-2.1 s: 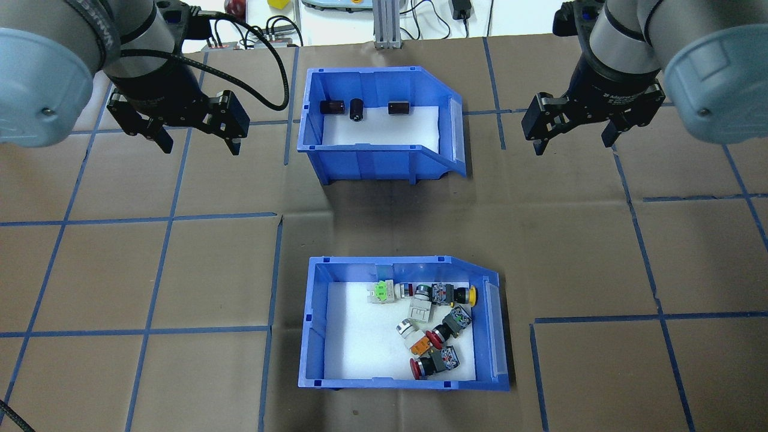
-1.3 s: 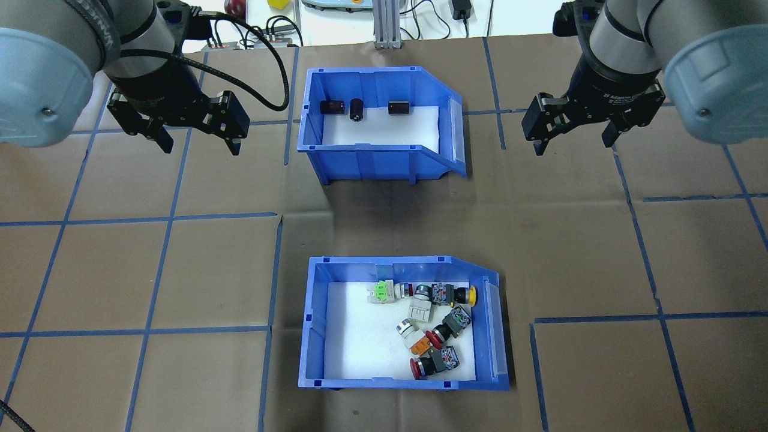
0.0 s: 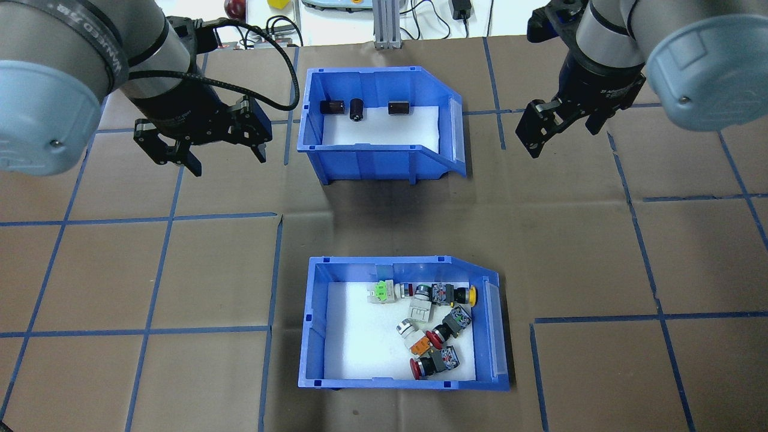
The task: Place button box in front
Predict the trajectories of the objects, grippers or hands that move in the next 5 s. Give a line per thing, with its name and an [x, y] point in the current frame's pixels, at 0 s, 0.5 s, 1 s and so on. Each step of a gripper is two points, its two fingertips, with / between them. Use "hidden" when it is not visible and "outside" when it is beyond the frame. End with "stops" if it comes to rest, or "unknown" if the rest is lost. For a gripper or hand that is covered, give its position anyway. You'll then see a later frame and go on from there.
blue bin of push buttons: [402, 323] [402, 323] [402, 323] [402, 323] [402, 323] [402, 323] [402, 323] [404, 316] [384, 276] [333, 201] [340, 156]
blue bin of black capacitors: [382, 125] [382, 125] [382, 125] [382, 125] [382, 125] [384, 123] [388, 120] [426, 91] [511, 68] [609, 89] [633, 145]
robot's left gripper: [203, 171]/[261, 160] [219, 264]/[272, 229] [268, 366]/[306, 310] [317, 412]/[338, 349] [346, 415]/[360, 355] [367, 411]/[376, 354] [376, 388]/[377, 382] [383, 370]/[383, 370] [358, 324]/[358, 324] [318, 262]/[318, 262] [321, 204]/[321, 204]
robot's right gripper: [533, 151]/[589, 130] [498, 125]/[537, 90] [436, 119]/[457, 78] [383, 143]/[390, 102] [358, 177]/[361, 139] [360, 172]/[360, 164] [365, 154]/[365, 152] [418, 110]/[418, 108] [517, 91]/[517, 89] [601, 116]/[601, 114] [639, 178]/[639, 175]

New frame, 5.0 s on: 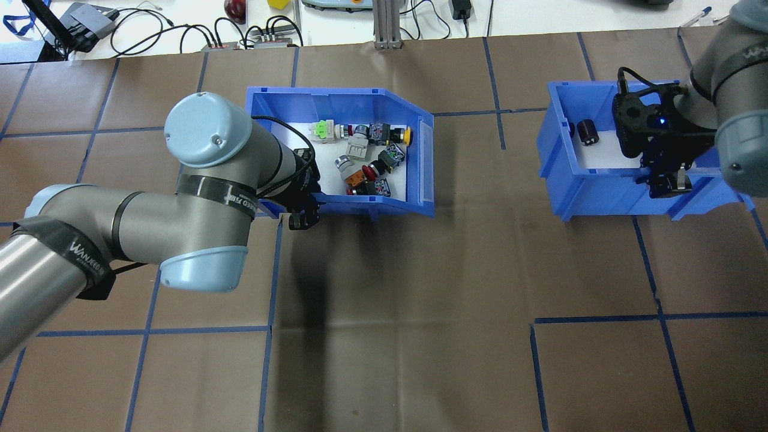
blue bin of push buttons: [341, 151] [373, 132] [393, 122] [397, 126] [395, 135] stops
blue bin of black capacitors: [635, 150] [632, 174] [628, 181] [628, 182] [625, 196] [614, 227] [589, 247] [550, 260] [515, 261] [469, 262] [442, 264]
robot's left gripper: [323, 202]/[323, 202] [356, 176]/[356, 176] [378, 165]/[378, 165] [382, 180]/[384, 153] [379, 181]/[381, 139] [345, 180]/[366, 139] [251, 170]/[302, 144] [161, 160]/[225, 155] [142, 158]/[205, 156] [137, 147]/[201, 142] [140, 138]/[204, 133]
robot's right gripper: [640, 182]/[639, 180] [639, 213]/[638, 210] [636, 221]/[635, 218] [635, 222]/[634, 219] [633, 242]/[632, 238] [622, 277]/[621, 273] [588, 297]/[587, 293] [537, 315]/[537, 311] [503, 322]/[502, 318] [449, 315]/[449, 311] [423, 323]/[422, 307]

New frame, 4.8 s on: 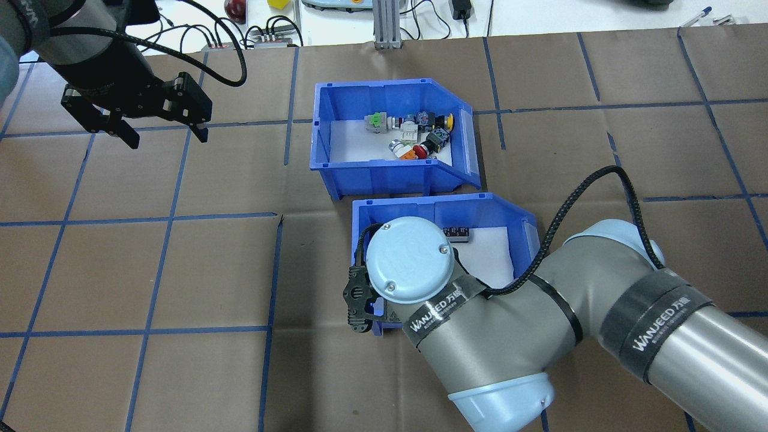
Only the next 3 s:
robot's right gripper: [431, 315]/[431, 311] [419, 342]/[418, 287] [420, 338]/[419, 281] [436, 310]/[440, 250] [486, 229]/[507, 175] [533, 168]/[582, 132] [559, 140]/[624, 128]

